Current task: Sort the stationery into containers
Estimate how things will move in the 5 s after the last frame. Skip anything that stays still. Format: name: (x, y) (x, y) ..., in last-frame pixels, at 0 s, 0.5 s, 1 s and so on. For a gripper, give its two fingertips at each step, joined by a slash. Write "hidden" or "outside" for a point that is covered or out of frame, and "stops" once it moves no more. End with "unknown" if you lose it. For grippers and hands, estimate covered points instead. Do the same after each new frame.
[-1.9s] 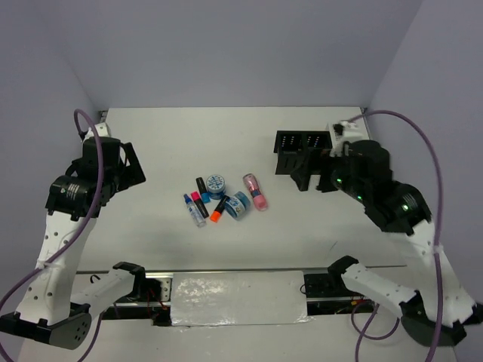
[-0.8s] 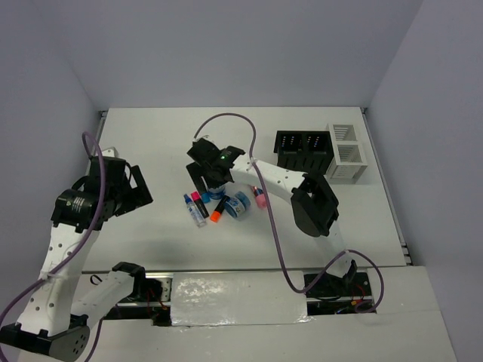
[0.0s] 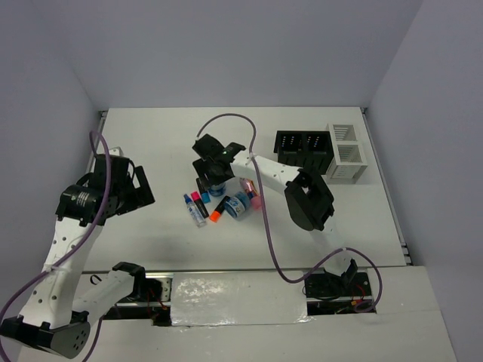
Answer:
blue round jar: (217, 185) (242, 168) (273, 151) (292, 142) (291, 146) stops
blue round jar: (238, 205) (238, 205) (238, 205) (238, 205) (238, 205) (238, 205) (238, 205) (238, 205) (238, 205) hidden (254, 175)
robot's left gripper: (122, 207)/(150, 198) (125, 202)/(153, 193) (133, 199)/(160, 190) (139, 198)/(165, 189) (149, 197)/(175, 191) (173, 195)/(197, 195) (212, 197)/(232, 210) (226, 193)/(244, 206) (225, 201)/(242, 214) (230, 206)/(244, 218) (240, 179)/(254, 193)
robot's right gripper: (209, 186)/(225, 178) (241, 123)/(261, 121) (280, 132)/(298, 132) (286, 139)/(304, 140) (284, 142)/(302, 143) (280, 136)/(305, 137) (288, 154)/(312, 156) (287, 174)/(310, 176) (287, 176)/(311, 177) (286, 176)/(309, 177) (275, 170)/(291, 180)

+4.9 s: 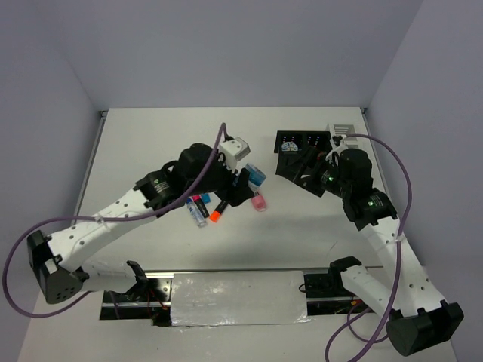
blue round jar: (254, 175) (254, 179) (254, 183) (254, 184) (252, 183) (272, 158) (289, 141) (294, 138) stops
robot's left gripper: (239, 180)/(254, 194) (242, 179)/(255, 194) (242, 187)/(254, 201) (241, 188)/(253, 202) (240, 188)/(252, 203) (217, 172)/(241, 184) (198, 185)/(224, 194) (195, 187)/(221, 195) (203, 190)/(229, 197) (230, 180)/(255, 185) (239, 183)/(262, 184)
robot's right gripper: (279, 171)/(295, 181) (265, 165)/(279, 176) (255, 162)/(268, 167) (246, 177)/(264, 180) (241, 181)/(255, 182) (270, 145)/(288, 148) (284, 129)/(302, 131) (288, 129)/(306, 131) (286, 131)/(307, 133) (296, 123)/(320, 128) (300, 155)/(324, 162)

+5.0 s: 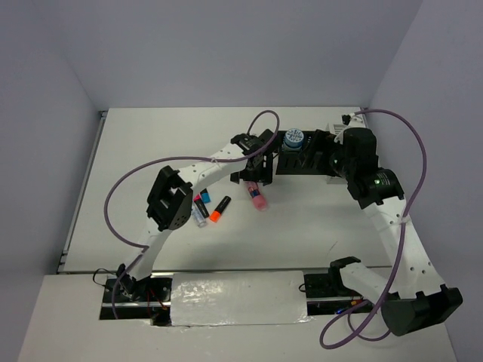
pink-capped clear tube: (255, 192) (250, 192) (255, 178) (262, 163) (263, 161) (261, 164) (290, 153) (323, 136) (325, 142) (321, 144) (319, 144)
robot's left gripper: (239, 183)/(262, 184) (239, 187)/(253, 187) (248, 168)/(261, 160) (257, 166)/(267, 154) (260, 165)/(270, 152) (255, 166)/(265, 153) (212, 140)/(232, 121) (173, 173)/(199, 164) (166, 184)/(192, 179) (167, 187)/(193, 182) (178, 200)/(203, 198)
robot's right gripper: (300, 155)/(324, 162) (300, 162)/(323, 167) (284, 179)/(301, 178) (268, 173)/(280, 169) (260, 170)/(272, 167) (260, 165)/(269, 164) (291, 152)/(302, 155) (322, 131)/(335, 136) (323, 138)/(335, 143) (313, 136)/(336, 145) (299, 130)/(325, 136)

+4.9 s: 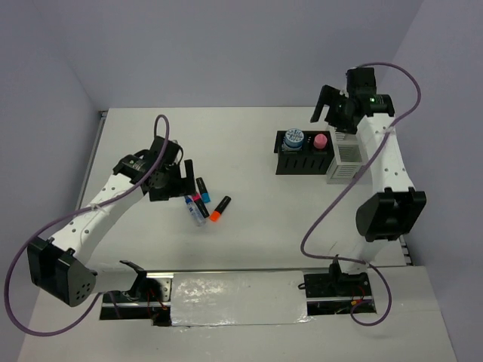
clear bottle with blue cap: (195, 210) (195, 210) (194, 211) (190, 212) (189, 210) (210, 187) (237, 182) (242, 179) (291, 148) hidden hidden
robot's left gripper: (169, 198)/(195, 194) (186, 205)/(207, 204) (188, 208)/(202, 204) (186, 214)/(201, 210) (183, 223)/(191, 220) (208, 194)/(216, 194) (236, 185)/(242, 189) (234, 187)/(241, 191) (215, 178)/(236, 187) (191, 197)/(213, 204) (192, 207)/(214, 213)
robot's right gripper: (312, 121)/(336, 129) (283, 161)/(306, 164) (285, 166)/(308, 168) (283, 169)/(307, 171) (280, 170)/(303, 171) (256, 168)/(275, 173) (229, 161)/(247, 164) (230, 171)/(235, 172) (298, 131)/(307, 134) (349, 118)/(358, 122) (351, 110)/(359, 114)

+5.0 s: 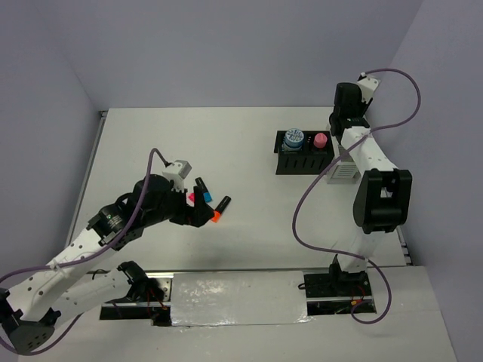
pink-capped black highlighter: (202, 204) (202, 204) (202, 204) (202, 204) hidden hidden (225, 180) (227, 181) (227, 180) hidden hidden
robot's left gripper: (192, 207)/(214, 213) (192, 205)/(216, 207) (183, 208)/(205, 201) (196, 205)/(213, 196) (199, 215)/(207, 210) (194, 210)/(200, 208) (224, 193)/(229, 194) (225, 192)/(229, 194) (209, 186)/(231, 191) (197, 202)/(220, 206) (198, 207)/(221, 212)
robot's right gripper: (351, 110)/(359, 114) (345, 114)/(367, 126) (328, 101)/(353, 114) (286, 150)/(312, 154) (287, 152)/(313, 155) (267, 156)/(290, 158) (217, 160)/(240, 160) (222, 172)/(229, 172) (286, 141)/(291, 143) (365, 138)/(369, 141) (368, 137)/(372, 140)

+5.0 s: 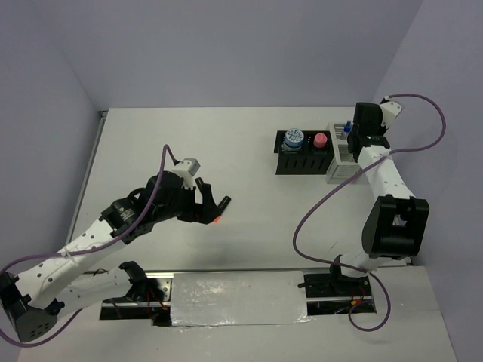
orange-capped black highlighter: (220, 209) (220, 209) hidden (220, 209) (222, 210) (237, 202) (250, 194) (277, 178) (349, 149) (354, 149) (348, 155)
robot's left gripper: (198, 207)/(220, 212) (202, 209)/(224, 213) (206, 214)/(228, 221) (207, 214)/(227, 221) (219, 213)/(223, 215) (229, 207)/(234, 210) (245, 198)/(250, 201) (228, 192)/(249, 202) (210, 195)/(234, 203) (196, 195)/(221, 201) (189, 197)/(213, 200)
robot's right gripper: (369, 138)/(373, 140) (355, 138)/(370, 148) (335, 129)/(360, 143) (325, 149)/(352, 158) (315, 161)/(340, 168) (272, 182)/(290, 189) (243, 185)/(257, 190) (272, 157)/(275, 158) (358, 132)/(362, 134) (363, 137)/(366, 139) (346, 135)/(369, 147)

